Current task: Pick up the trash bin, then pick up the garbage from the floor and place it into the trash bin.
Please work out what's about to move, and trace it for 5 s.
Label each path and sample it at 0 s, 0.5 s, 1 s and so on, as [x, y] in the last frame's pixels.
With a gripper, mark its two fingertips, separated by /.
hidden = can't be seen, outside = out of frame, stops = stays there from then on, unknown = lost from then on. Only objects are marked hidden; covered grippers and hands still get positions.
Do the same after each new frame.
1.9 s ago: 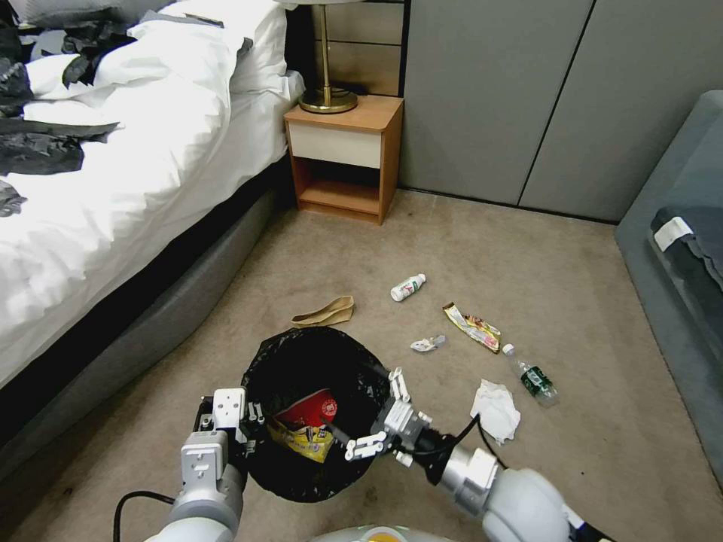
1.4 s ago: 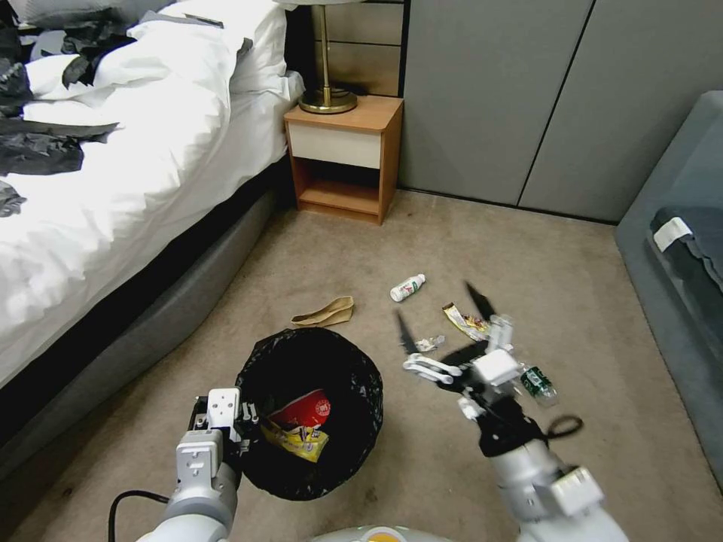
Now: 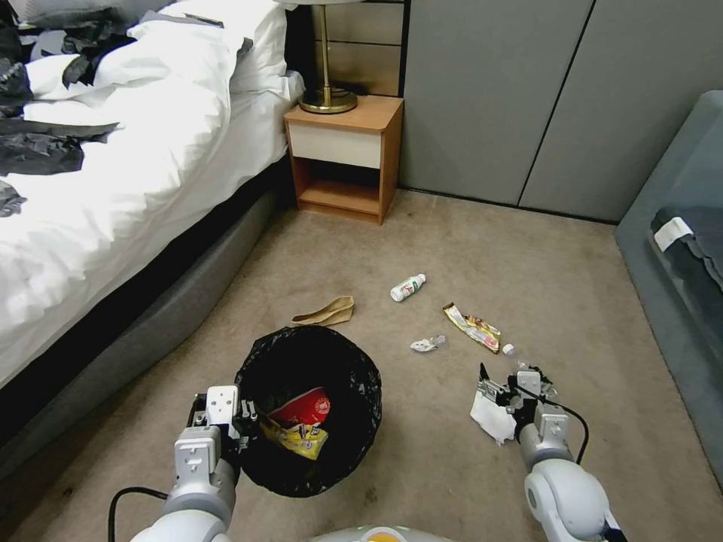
black-lined trash bin: [308, 411] [307, 412] [307, 412] [308, 414] [310, 414] [316, 417] [324, 420] stops
crumpled white tissue: [495, 411] [495, 411] [495, 411] [494, 408] [485, 389] [410, 320] [329, 365] [319, 397] [333, 416] [327, 418] [324, 415]
robot's left gripper: [243, 384]/[244, 384] [242, 384]/[243, 384] [242, 385]/[243, 385] [242, 386]/[243, 386] [243, 385]/[243, 385] [249, 388]/[249, 388] [260, 390]/[260, 390] [266, 391]/[266, 391] [267, 390]/[268, 390] [267, 390]/[267, 390] [263, 385]/[263, 385]
robot's right gripper: [529, 368]/[482, 366] [522, 404]/[480, 401] [514, 416]/[485, 413] [499, 416]/[491, 416] [495, 414]/[495, 414] [444, 320]/[444, 320] [336, 379]/[336, 380] [330, 391]/[322, 401] [342, 381]/[315, 419] [367, 365]/[326, 419] [517, 308]/[450, 318]

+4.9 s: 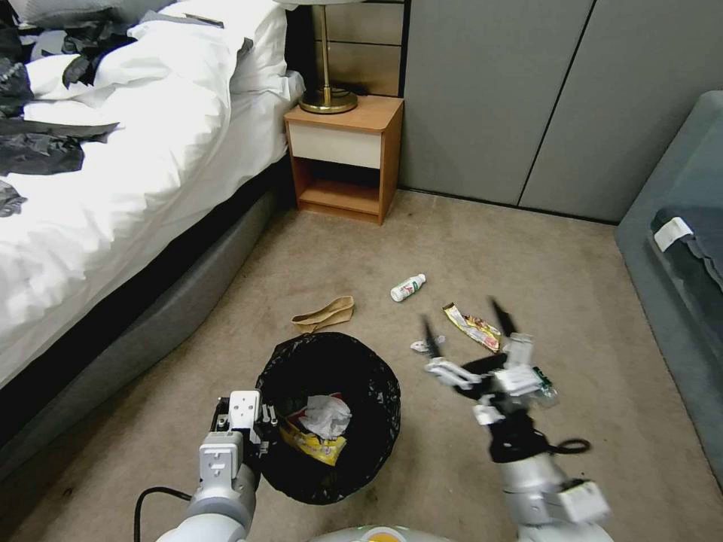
clear water bottle with green label: [532, 377] [532, 377] [532, 377] [538, 397] [547, 425] [551, 437] [551, 437] [551, 436] [545, 434] [542, 431] [513, 381]
long colorful snack wrapper: [473, 327] [473, 327] [473, 327] [476, 344] [482, 367] [485, 376] stops
small crumpled white wrapper: [427, 343] [427, 343] [427, 343] [429, 362] [432, 386] [434, 396] stops
small white drink bottle: [408, 288] [408, 288] [408, 288] [409, 301] [410, 319] [411, 326] stops
robot's right gripper: [492, 301]/[427, 318] [548, 353]/[484, 350] [552, 358]/[490, 354] [556, 354]/[494, 350] [560, 349]/[498, 347] [581, 361]/[524, 364] [567, 406]/[527, 420] [561, 428]/[527, 444] [550, 427]/[520, 438] [542, 427]/[523, 433] [522, 385]/[511, 387]

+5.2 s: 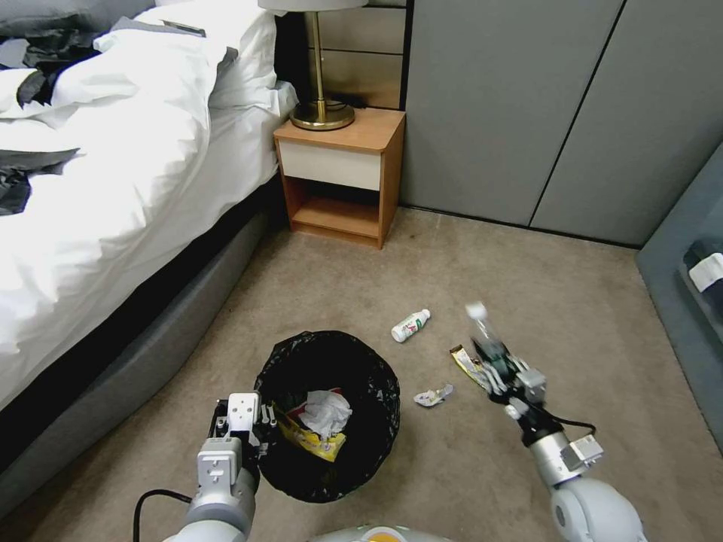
black-lined trash bin: [327, 417] [331, 420] [339, 421] [342, 421] [338, 419] [332, 417] [327, 416] [325, 417] stops
crumpled white tissue: [325, 413] [331, 416] [333, 420] [333, 422] [329, 422] [325, 421] [321, 419] [319, 421] stops
clear water bottle with green label: [493, 348] [374, 377] [351, 389] [338, 404] [331, 407] [326, 404] [322, 402] stops
robot's left gripper: [263, 387]/[263, 387] [269, 388]/[269, 388] [278, 388]/[278, 388] [279, 389]/[279, 389] [275, 388]/[275, 388] [265, 381]/[265, 381] [265, 383]/[266, 383] [260, 386]/[260, 386] stops
robot's right gripper: [491, 340]/[479, 343] [365, 366]/[356, 380] [343, 388]/[335, 402] [348, 372]/[322, 413] [383, 335]/[345, 384] [499, 317]/[439, 336] [509, 346]/[456, 358] [485, 332]/[447, 347] [483, 345]/[452, 362] [499, 363]/[475, 373] [491, 374]/[485, 376]

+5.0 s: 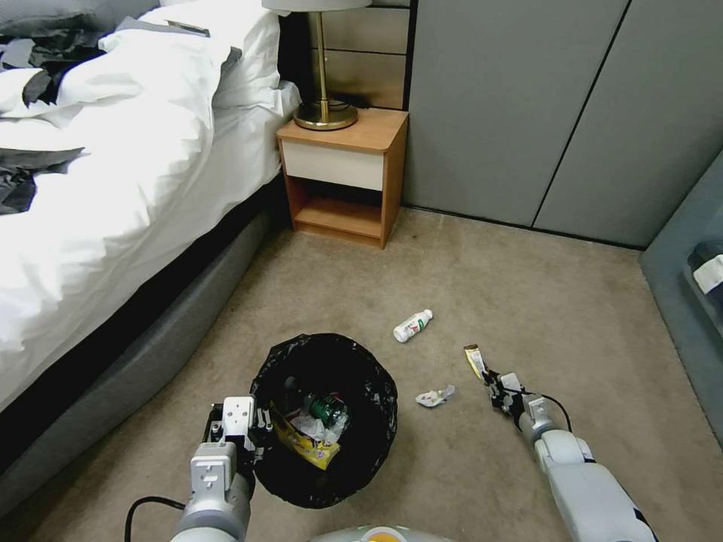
clear water bottle with green label: [320, 406] [322, 404] [327, 407] [333, 408] [334, 409] [333, 409] [326, 403] [321, 398] [320, 397] [320, 401] [320, 405]
long colorful snack wrapper: [486, 376] [489, 355] [447, 285] [352, 337] [316, 383] [310, 395] [304, 388] [299, 381] [299, 381] [300, 384] [300, 388]
robot's left gripper: [259, 390]/[260, 390] [262, 388]/[262, 388] [267, 388]/[267, 388] [274, 385]/[275, 385] [275, 388]/[275, 388] [273, 386]/[273, 386] [267, 388]/[267, 388] [256, 380]/[257, 380] [256, 379]/[256, 379] [256, 384]/[256, 384] [254, 388]/[255, 388]
robot's right gripper: [491, 374]/[485, 376] [489, 356]/[488, 356] [457, 259]/[457, 259] [345, 351]/[344, 351] [321, 381]/[320, 382] [344, 364]/[321, 390] [419, 296]/[366, 336] [487, 342]/[427, 360] [455, 349]/[416, 386] [448, 407]/[433, 450] [442, 379]/[423, 413]

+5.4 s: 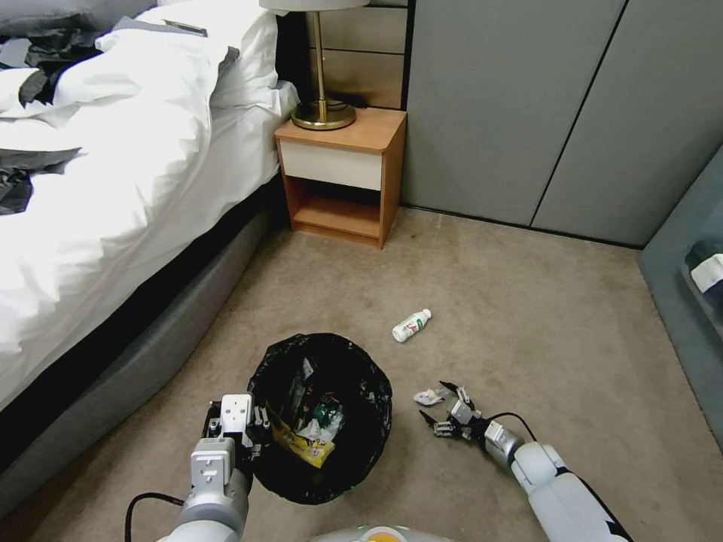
black-lined trash bin: [320, 419] [321, 418] [322, 418] [325, 417] [331, 422] [336, 420] [336, 419] [336, 418] [328, 414] [325, 412] [322, 410]
crumpled white tissue: [320, 427] [321, 426] [322, 426] [325, 423] [329, 431] [333, 429] [333, 428] [336, 427] [330, 423] [327, 422] [324, 420]
clear water bottle with green label: [321, 408] [322, 407] [323, 406] [328, 405] [331, 412] [337, 411] [337, 410] [338, 409] [330, 403] [327, 401] [324, 399]
long colorful snack wrapper: [300, 391] [301, 390] [302, 390] [305, 388] [311, 393] [316, 391] [316, 390] [316, 388] [310, 385] [307, 383] [304, 381]
small crumpled white wrapper: [433, 396] [430, 392] [428, 388] [437, 318] [360, 344] [315, 397] [320, 406] [316, 455] [308, 452] [306, 450] [303, 448]
robot's left gripper: [256, 389]/[256, 389] [258, 390]/[258, 390] [258, 388]/[258, 388] [263, 387]/[263, 387] [268, 390]/[269, 390] [273, 388]/[273, 388] [273, 388]/[273, 388] [273, 387]/[274, 387] [265, 383]/[266, 383] [257, 379]/[258, 379] [258, 379]/[259, 379]
robot's right gripper: [442, 382]/[422, 412] [427, 392]/[419, 404] [426, 391]/[426, 391] [432, 318]/[432, 318] [359, 341]/[359, 342] [314, 400]/[313, 401] [324, 386]/[305, 412] [363, 377]/[329, 430] [445, 301]/[385, 338] [501, 345]/[437, 357] [497, 344]/[436, 355]

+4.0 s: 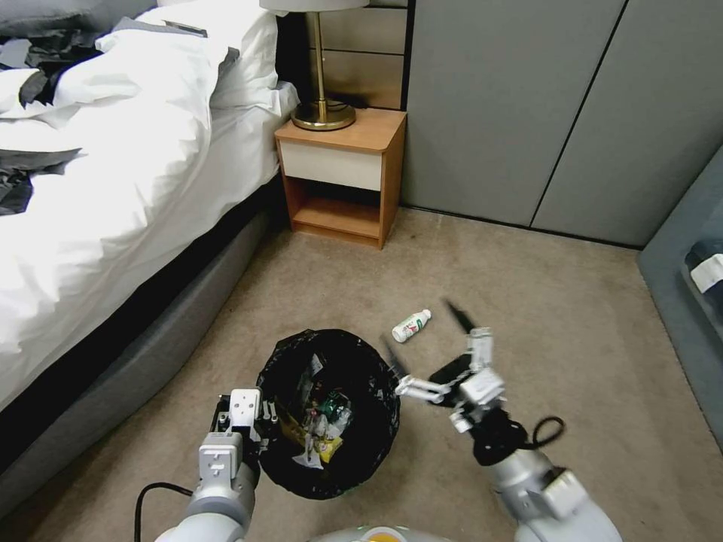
crumpled white tissue: [330, 423] [327, 422] [324, 420] [323, 418] [323, 418] [322, 416] [319, 419] [315, 423] stops
clear water bottle with green label: [330, 403] [327, 401] [324, 399] [323, 398] [323, 397] [322, 396] [319, 398] [315, 402] stops
long colorful snack wrapper: [310, 385] [307, 383] [304, 381] [303, 380] [303, 379] [301, 378] [298, 380] [295, 384] stops
small white drink bottle: [411, 326] [411, 331] [410, 335] [411, 353] [413, 368] [413, 371] [413, 371] [413, 371] [413, 371] [415, 371] [420, 368]
robot's left gripper: [265, 383]/[266, 383] [257, 379]/[258, 379] [258, 379]/[259, 379] [258, 378]/[259, 378] [259, 378]/[259, 378] [257, 375]/[257, 375] [252, 380]/[253, 380] [250, 384]/[250, 384] stops
robot's right gripper: [445, 301]/[385, 338] [501, 345]/[437, 357] [497, 344]/[436, 355] [492, 344]/[433, 356] [487, 340]/[427, 355] [483, 326]/[426, 337] [444, 359]/[402, 352] [437, 384]/[399, 374] [427, 380]/[391, 372] [427, 376]/[392, 369] [430, 376]/[404, 370]

